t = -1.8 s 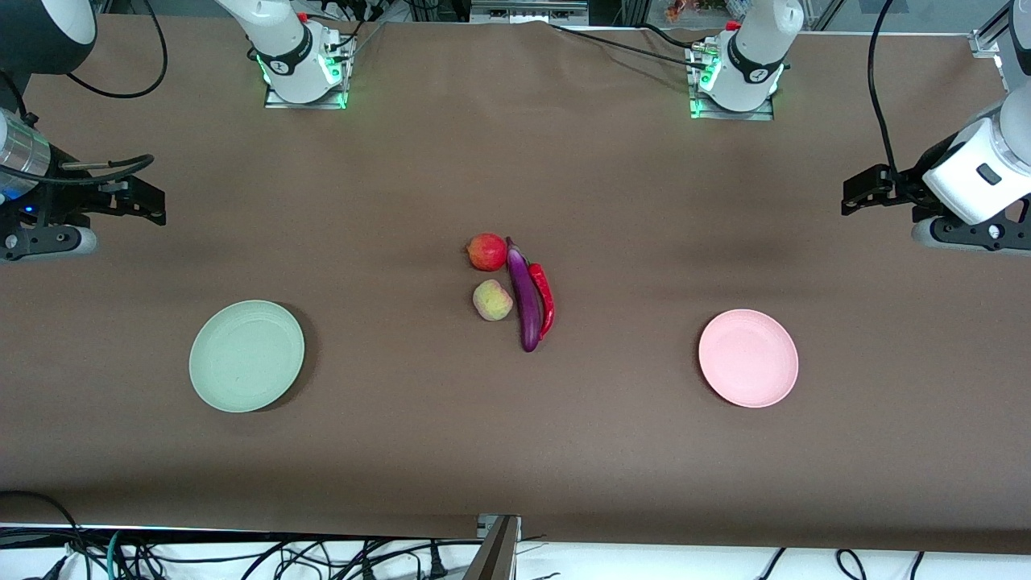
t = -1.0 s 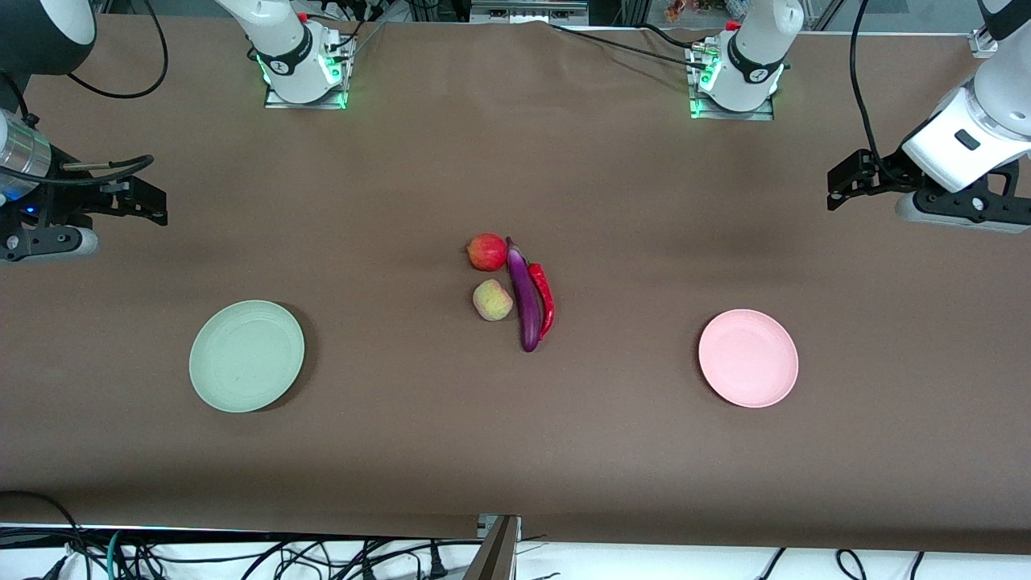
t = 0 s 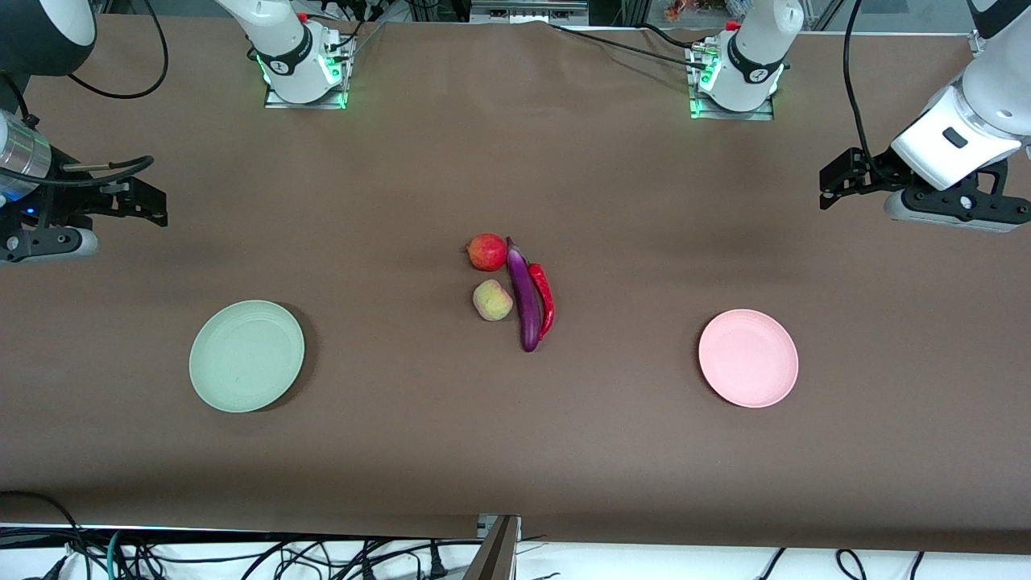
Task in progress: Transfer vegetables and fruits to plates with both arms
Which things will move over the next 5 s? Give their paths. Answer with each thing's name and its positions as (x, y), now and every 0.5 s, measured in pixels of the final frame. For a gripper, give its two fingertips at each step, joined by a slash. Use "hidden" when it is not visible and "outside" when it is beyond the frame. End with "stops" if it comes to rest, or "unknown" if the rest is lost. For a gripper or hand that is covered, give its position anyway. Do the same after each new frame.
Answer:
robot's left gripper: (823, 203)/(889, 212) (829, 206)/(895, 214) (828, 206)/(895, 214) (828, 206)/(895, 214) (828, 206)/(894, 214) (845, 221)/(915, 226) (849, 222)/(918, 227) (845, 222)/(914, 227) (843, 221)/(912, 227) (835, 219)/(903, 226) (825, 214)/(893, 222)
robot's right gripper: (93, 228)/(161, 221) (93, 232)/(161, 225) (96, 232)/(163, 225) (108, 240)/(172, 233) (176, 266)/(231, 260) (355, 291)/(403, 293) (439, 272)/(484, 278) (465, 265)/(508, 272) (468, 256)/(509, 262) stops

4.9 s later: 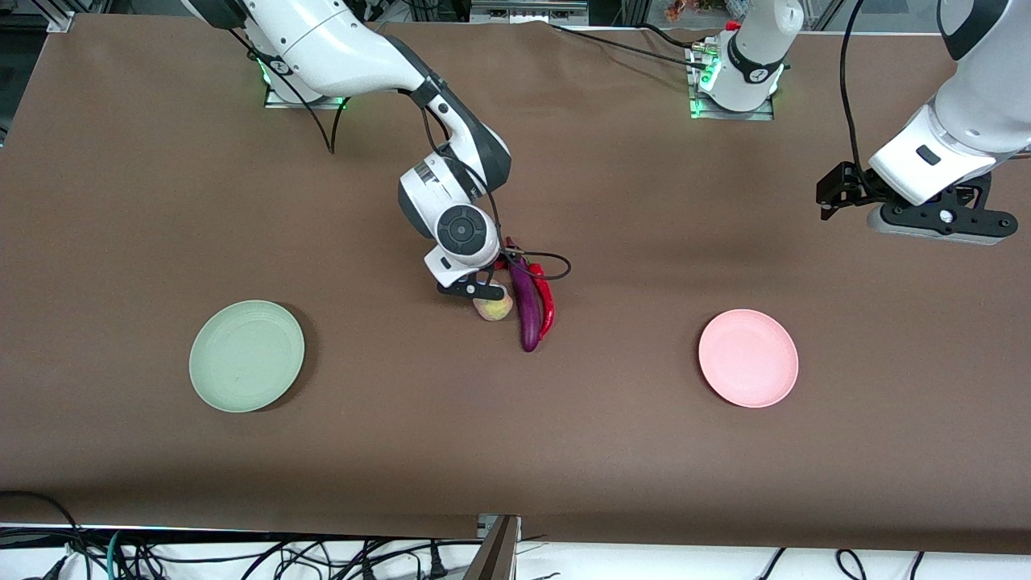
red apple: (487, 253) (487, 253) (452, 262) (395, 277) (273, 315) (229, 347) (222, 351) (221, 352) (219, 354) (217, 356) hidden
red chili pepper: (543, 298) (543, 298) (543, 298) (543, 298) (543, 298) (543, 298) (543, 298) (543, 298) (545, 299) (559, 308) (621, 327)
robot's left gripper: (825, 214)/(893, 222) (816, 212)/(884, 221) (824, 212)/(894, 221) (814, 211)/(881, 221) (692, 208)/(746, 222) (609, 257)/(657, 255) (535, 275)/(576, 266) (533, 296)/(571, 285) (535, 292)/(564, 283) (544, 288)/(553, 286) (616, 323)/(626, 322)
robot's right gripper: (463, 252)/(504, 257) (463, 251)/(503, 257) (465, 255)/(500, 260) (376, 279)/(415, 280) (242, 321)/(282, 313) (207, 356)/(247, 349) (196, 357)/(235, 352) (197, 355)/(236, 351) (186, 365)/(234, 359) (224, 366)/(271, 356) (299, 348)/(344, 344)

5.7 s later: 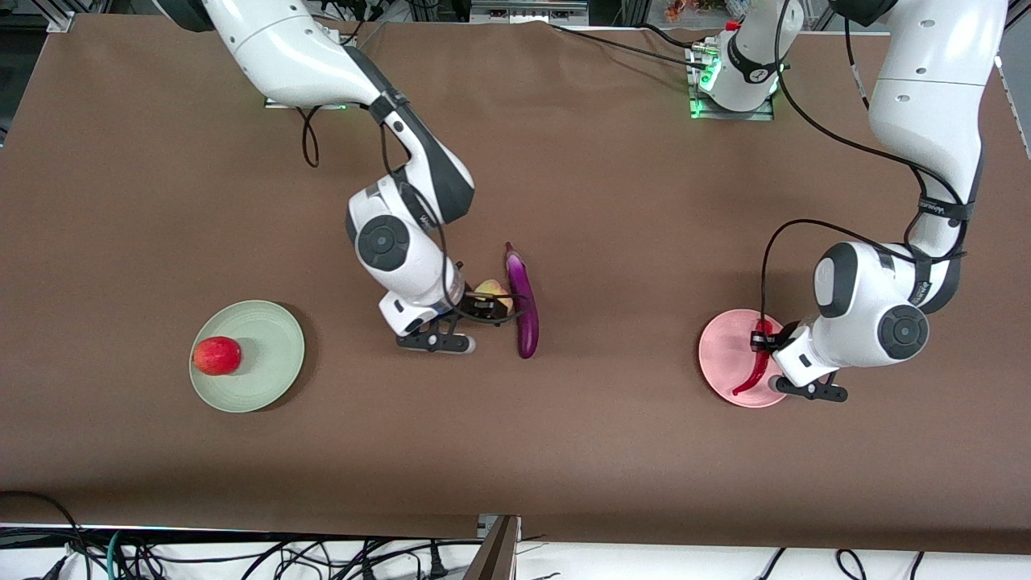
yellow-green peach: (493, 300) (493, 300) (493, 300) (484, 305) (474, 312) (422, 326) (268, 351) stops
purple eggplant: (522, 303) (522, 303) (522, 303) (522, 303) (522, 303) (522, 303) (522, 303) (522, 303) (547, 319) (665, 336) (748, 346)
robot's left gripper: (754, 347)/(764, 348) (750, 350)/(763, 353) (728, 350)/(766, 360) (664, 328)/(703, 337) (585, 301)/(628, 299) (525, 283)/(566, 274) (509, 283)/(548, 271) (508, 304)/(539, 294) (538, 320)/(554, 315) (663, 336)/(680, 337) (743, 341)/(758, 347)
robot's right gripper: (450, 319)/(494, 322) (462, 317)/(504, 319) (468, 313)/(510, 314) (473, 308)/(514, 308) (475, 314)/(505, 312) (404, 337)/(437, 335) (252, 368)/(286, 360) (243, 372)/(276, 363) (252, 372)/(284, 364) (243, 374)/(285, 364) (193, 348)/(244, 337)

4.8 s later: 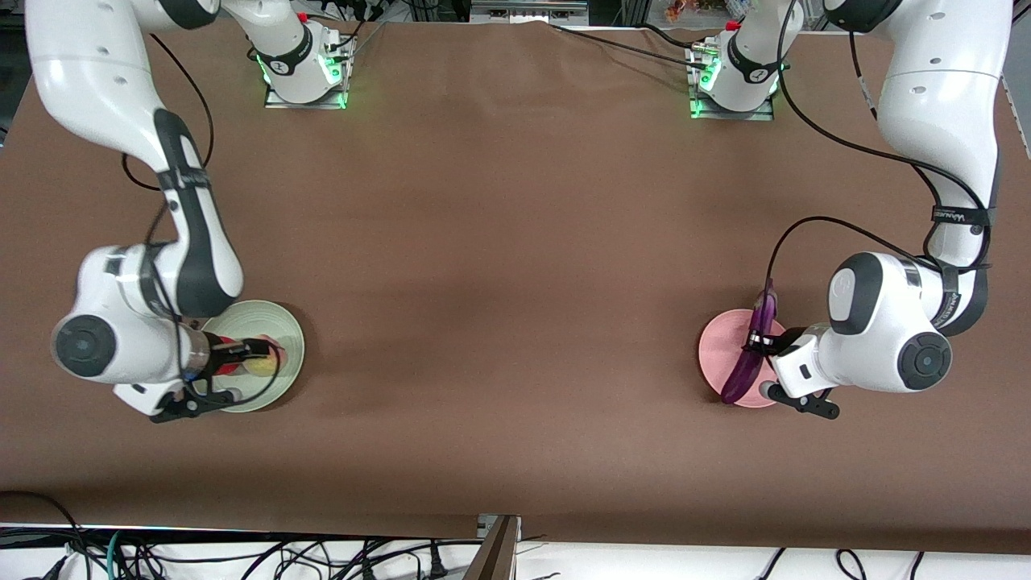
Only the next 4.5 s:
robot's left gripper: (743, 344)/(759, 349) (731, 339)/(745, 345) (730, 338)/(753, 347) (726, 339)/(764, 353) (767, 301)/(810, 316) (828, 213)/(886, 229) (880, 208)/(954, 220) (872, 201)/(940, 207) (849, 193)/(917, 199) (862, 192)/(930, 196)
robot's right gripper: (215, 364)/(262, 354) (158, 291)/(215, 280) (126, 224)/(189, 219) (123, 218)/(187, 212) (100, 197)/(166, 193) (95, 196)/(159, 194) (93, 198)/(158, 195) (91, 204)/(156, 201) (91, 209)/(156, 206) (92, 214)/(157, 210)

